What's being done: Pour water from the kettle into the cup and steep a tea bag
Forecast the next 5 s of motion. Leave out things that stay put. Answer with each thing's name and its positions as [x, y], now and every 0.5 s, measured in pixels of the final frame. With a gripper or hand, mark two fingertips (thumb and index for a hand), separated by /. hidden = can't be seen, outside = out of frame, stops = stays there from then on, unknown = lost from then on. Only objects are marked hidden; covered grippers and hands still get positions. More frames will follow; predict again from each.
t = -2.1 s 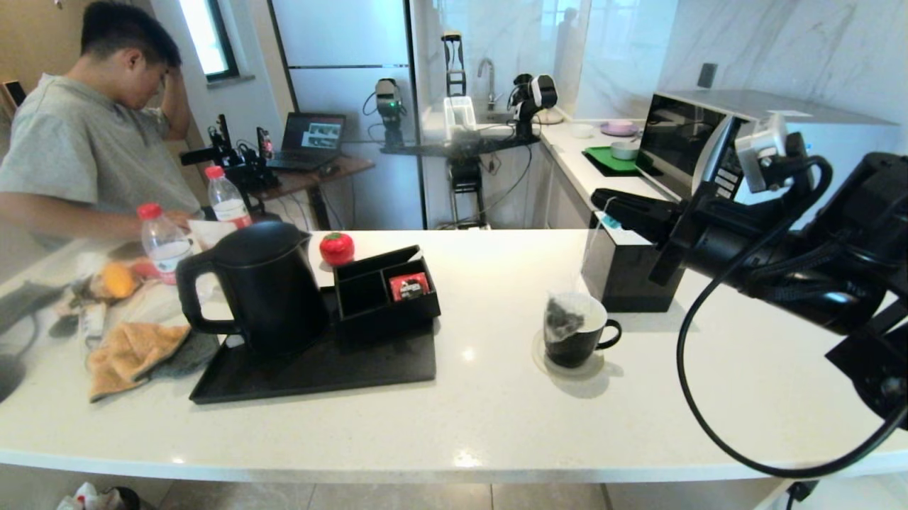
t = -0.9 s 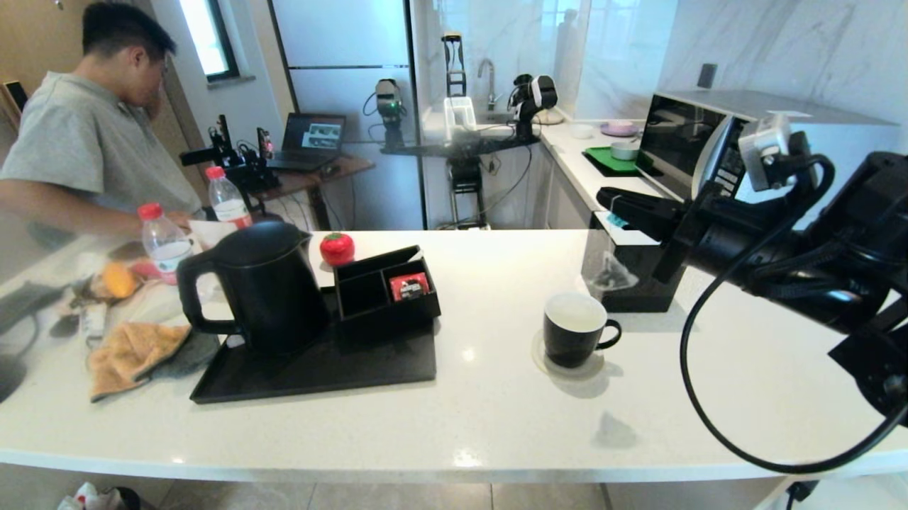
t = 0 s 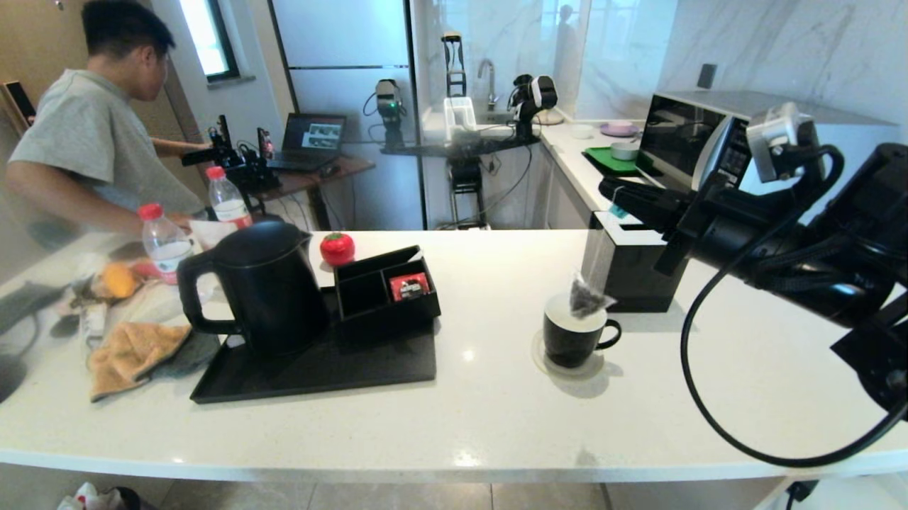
tea bag: [586, 297] [607, 275] [587, 299] [592, 294] [591, 298] [570, 331] [572, 326] [574, 321] [577, 320] hidden hidden
hand on the right: [193, 220]/[199, 228] [190, 222]/[196, 231] [185, 224]/[191, 232] [185, 224]/[190, 232] [186, 221]/[192, 229] [178, 214]/[183, 223] [153, 224]/[155, 238] [177, 215]/[185, 224] [220, 190]/[231, 195] [264, 134]/[274, 140] [265, 133]/[276, 138]
robot's right gripper: [602, 180]/[604, 179] [602, 183]/[604, 182] [602, 195]/[603, 194] [596, 204]/[597, 203] [590, 224]/[590, 223] [587, 272]/[588, 271] [584, 276]/[585, 276] [590, 225]/[591, 224] [590, 244]/[592, 243] [586, 275]/[587, 274] [593, 259]/[594, 258]

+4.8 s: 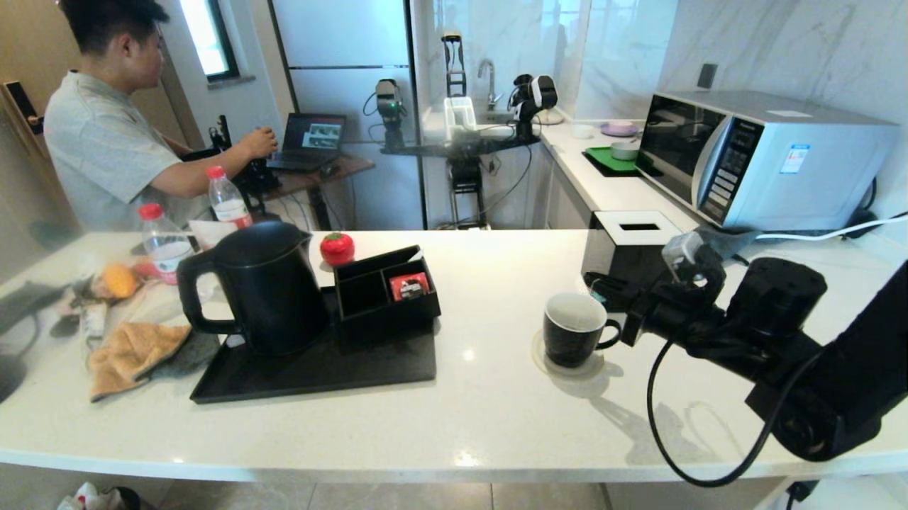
tea bag: hidden [590, 313] [595, 312] [587, 313] [575, 315] hidden hidden [577, 308] [599, 302] [600, 303] [609, 300]
robot's right gripper: [588, 273]/[589, 273] [607, 229]/[608, 228] [614, 216]/[615, 216] [606, 206]/[607, 205] [586, 244]/[586, 243] [577, 276]/[578, 275] [579, 251]/[579, 250] [593, 222]/[594, 222] [613, 216]/[614, 216] [625, 219]/[625, 218] [633, 212]/[634, 211]

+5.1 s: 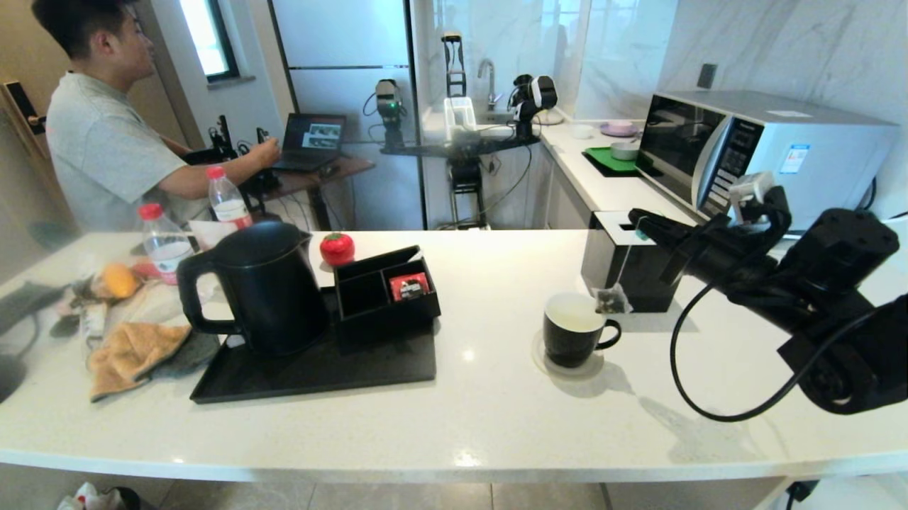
tea bag: [611, 299] [621, 269] [640, 228] [633, 212] [636, 220] [636, 226] [636, 229] hidden hidden hidden hidden
hand on the right: [268, 140]/[278, 142] [251, 116]/[260, 114] [264, 86]/[271, 76] [283, 92]/[292, 83] [285, 96]/[293, 87] [283, 99]/[292, 90] [283, 98]/[293, 89] [298, 97]/[312, 87] [308, 98]/[325, 89] [315, 102]/[333, 93] [313, 104]/[332, 96]
hand on the left: outside outside outside outside outside [202, 108]/[208, 101] [249, 106]/[261, 100] [256, 112]/[268, 109] [270, 114]/[281, 111] [290, 112]/[301, 107] [292, 111]/[303, 105]
robot's right gripper: [634, 210]/[635, 209] [640, 172]/[641, 171] [658, 129]/[659, 129] [660, 122]/[661, 122] [653, 140]/[654, 140] [667, 151]/[668, 150] [668, 161]/[669, 160] [675, 167]/[676, 166] [651, 173]/[651, 173] [639, 181]/[653, 173] [636, 181]/[667, 163]

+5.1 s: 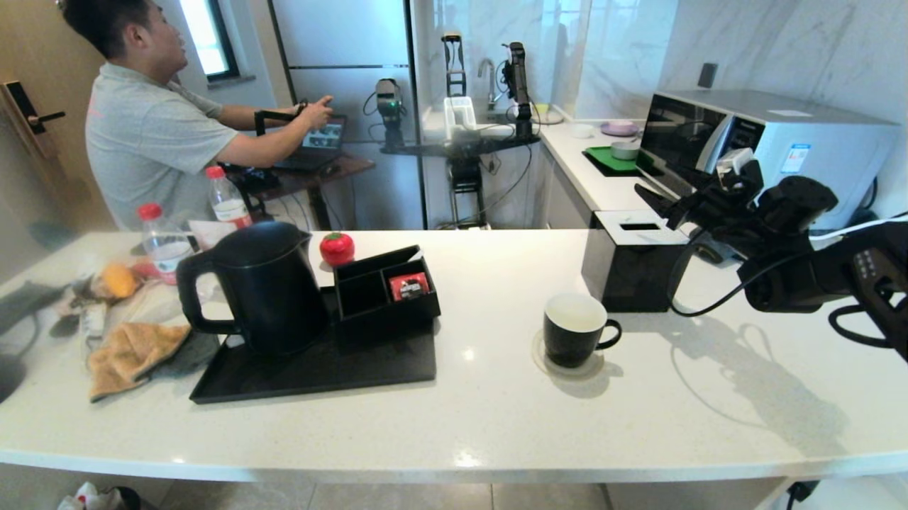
hand on the right: [312, 105]/[332, 96] [316, 103]/[333, 95] [323, 106]/[339, 97] [331, 108]/[347, 100] [335, 110]/[351, 102] [338, 112]/[355, 103] [332, 111]/[347, 104] [315, 106]/[331, 100] [319, 105]/[333, 96] [332, 110]/[346, 100] [337, 112]/[351, 102]
robot's right gripper: [637, 179]/[671, 161] [642, 167]/[682, 145] [651, 194]/[690, 177] [693, 208]/[738, 193] [740, 220]/[757, 215] [786, 264]/[787, 264] [828, 329]/[830, 329] [884, 367]/[886, 366] outside outside outside

